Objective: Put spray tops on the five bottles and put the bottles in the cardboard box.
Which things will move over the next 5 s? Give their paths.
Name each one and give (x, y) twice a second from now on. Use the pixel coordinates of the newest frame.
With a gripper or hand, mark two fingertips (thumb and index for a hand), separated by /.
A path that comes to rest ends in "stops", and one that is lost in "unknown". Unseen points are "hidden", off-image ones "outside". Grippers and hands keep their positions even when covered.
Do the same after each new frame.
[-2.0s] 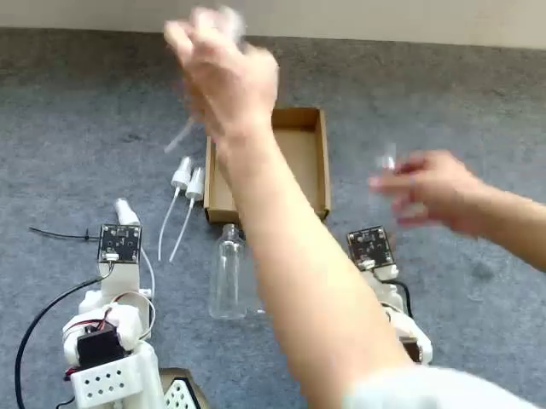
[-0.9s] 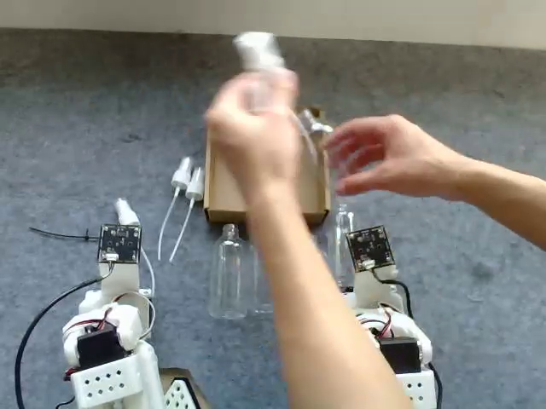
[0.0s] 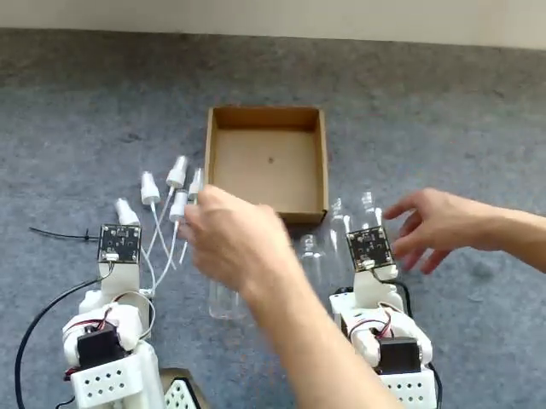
hand on the left: (201, 194)/(184, 210) (275, 247)/(256, 246) (369, 329)/(385, 293) outside outside outside outside outside outside outside outside

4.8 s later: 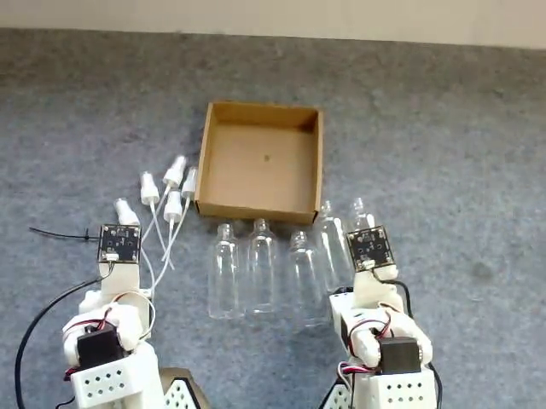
clear plastic bottle: (334, 247) (334, 247) (334, 247) (334, 247) (334, 247) (334, 247) (334, 247) (334, 247) (334, 247) (335, 242) (336, 235)
left gripper: (119, 245)/(127, 245) (119, 245)/(127, 245) (119, 245)/(127, 245) (119, 245)/(127, 245) (119, 245)/(127, 245) (119, 245)/(127, 245) (119, 245)/(127, 245) (125, 245)/(133, 245) (134, 244)/(141, 245) (141, 244)/(148, 245) (141, 244)/(148, 245)

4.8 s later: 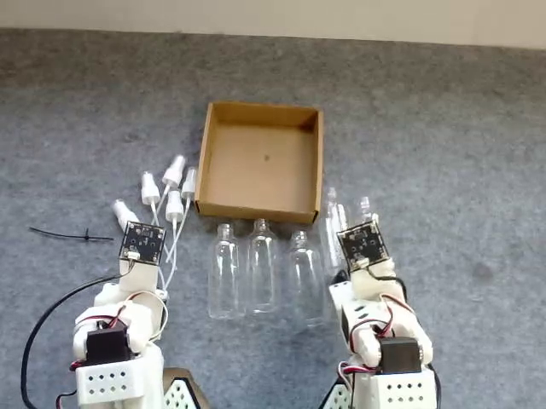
white spray top: (139, 237) (139, 237) (139, 237) (139, 237) (139, 237) (138, 238) (137, 238) (136, 238) (131, 240) (123, 243) (122, 244)
white spray top: (173, 229) (173, 229) (173, 229) (173, 229) (168, 229) (164, 228) stops
left gripper: (141, 244)/(148, 245) (141, 244)/(148, 245) (141, 244)/(148, 245) (141, 244)/(148, 245) (136, 246)/(145, 248) (131, 243)/(142, 246) (125, 224)/(145, 226) (119, 204)/(148, 207) (113, 198)/(145, 199) (106, 210)/(133, 208) (107, 218)/(128, 214)
right gripper: (351, 251)/(363, 247) (352, 242)/(371, 238) (353, 233)/(379, 229) (355, 223)/(387, 220) (381, 213)/(419, 211) (402, 205)/(443, 205) (401, 210)/(440, 205) (401, 214)/(437, 205) stops

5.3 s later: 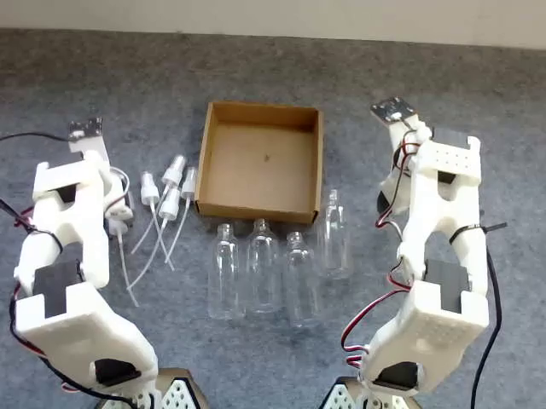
clear plastic bottle: hidden (399, 196) (314, 166) (287, 207) (287, 210) (287, 210) (287, 210) (284, 214) stops
white spray top: (120, 240) (86, 179) (114, 101) (206, 61) (299, 65) (298, 56) (301, 80) (276, 141) (277, 155) (278, 169) (278, 183)
left gripper: (108, 216)/(126, 212) (68, 145)/(90, 141) (89, 66)/(130, 68) (178, 20)/(227, 26) (288, 30)/(329, 42) (288, 16)/(328, 26) (290, 49)/(327, 60) (264, 120)/(297, 132) (256, 119)/(291, 132) (248, 118)/(286, 133) (240, 118)/(280, 133)
right gripper: (402, 216)/(435, 205) (374, 181)/(409, 167) (287, 145)/(322, 129) (260, 197)/(298, 172) (258, 198)/(297, 170) (258, 198)/(297, 170) (258, 199)/(297, 170) (255, 209)/(291, 172) (255, 208)/(291, 174) (256, 207)/(291, 177) (256, 206)/(292, 179)

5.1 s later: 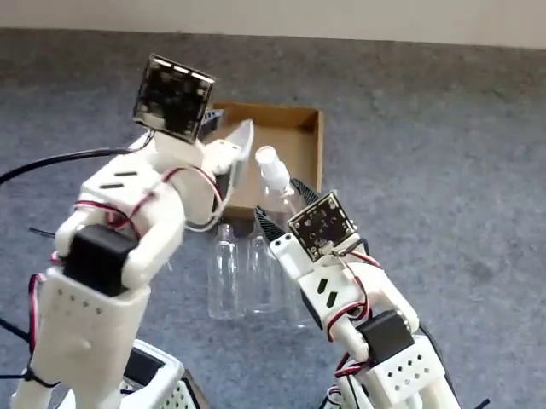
clear plastic bottle: (283, 218) (283, 218) (283, 218) (294, 209) (263, 185) (247, 178) (238, 175) (238, 113) hidden hidden hidden
white spray top: (278, 183) (278, 183) (279, 182) (295, 170) (266, 140) (251, 134) (242, 136) (241, 77) hidden hidden hidden
left gripper: (222, 111)/(252, 120) (239, 124)/(263, 130) (263, 118)/(280, 123) (199, 150)/(216, 154) (208, 198)/(225, 202) (215, 208)/(232, 213) (217, 209)/(234, 213) (188, 198)/(206, 204) (181, 193)/(198, 199) (174, 188)/(190, 193) (168, 183)/(183, 188)
right gripper: (256, 206)/(292, 179) (256, 206)/(292, 179) (256, 206)/(293, 180) (270, 196)/(308, 171) (242, 167)/(282, 146) (227, 162)/(268, 143) (219, 164)/(259, 145) (219, 105)/(256, 92) stops

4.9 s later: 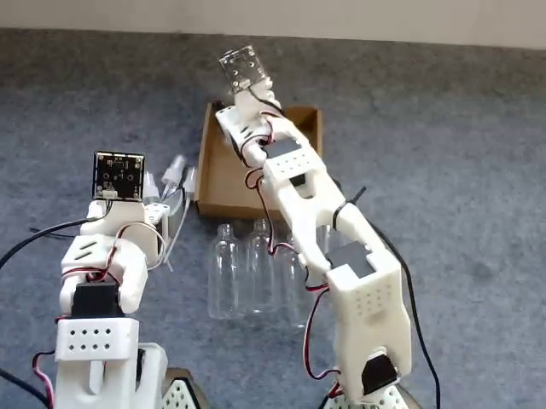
clear plastic bottle: (300, 281) (300, 281) (300, 281) (300, 281) (300, 281) (300, 281) (300, 281) (296, 282) (296, 282) (304, 281) (336, 276)
clear plastic bottle: (334, 236) (334, 236) (334, 236) (334, 236) (334, 236) hidden (333, 235) (328, 232) (328, 232) (354, 233) (378, 233)
right gripper: (215, 105)/(254, 95) (218, 110)/(254, 99) (212, 98)/(253, 90) (205, 84)/(244, 75) (211, 89)/(249, 78) (277, 104)/(313, 96) (328, 173)/(359, 168) (321, 216)/(351, 211) (317, 228)/(346, 223) (341, 229)/(371, 226) (364, 228)/(394, 229)

